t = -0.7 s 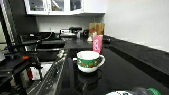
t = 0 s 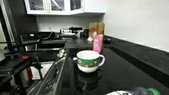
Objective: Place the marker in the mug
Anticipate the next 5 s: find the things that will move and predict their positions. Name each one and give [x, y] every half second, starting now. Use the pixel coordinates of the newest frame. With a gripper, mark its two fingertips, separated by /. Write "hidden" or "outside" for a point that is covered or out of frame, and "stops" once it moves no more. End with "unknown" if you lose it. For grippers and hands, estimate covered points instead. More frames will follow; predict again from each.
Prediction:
green and white marker: [83, 58] [83, 58] [83, 58] [83, 58] [83, 58] [83, 58] [83, 58] [85, 56] [88, 52] [93, 46] [98, 39]
gripper: outside [73, 21]/[70, 22] [75, 41]/[72, 39] [79, 51]/[75, 49] [81, 54]/[77, 52] [86, 56]/[82, 53] [86, 59]/[83, 56] [85, 58]/[84, 57] [87, 57]/[86, 56] [96, 44]/[95, 44] [102, 37]/[101, 38]

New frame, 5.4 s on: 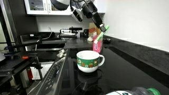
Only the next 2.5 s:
green and white marker: [102, 34] [93, 39] [88, 44] [89, 55] [90, 60] [90, 60]
gripper: [105, 31]/[104, 32] [95, 35]/[96, 36] [91, 40]/[92, 41] [89, 47]/[90, 48] [87, 43]/[89, 48] [88, 31]/[86, 37]

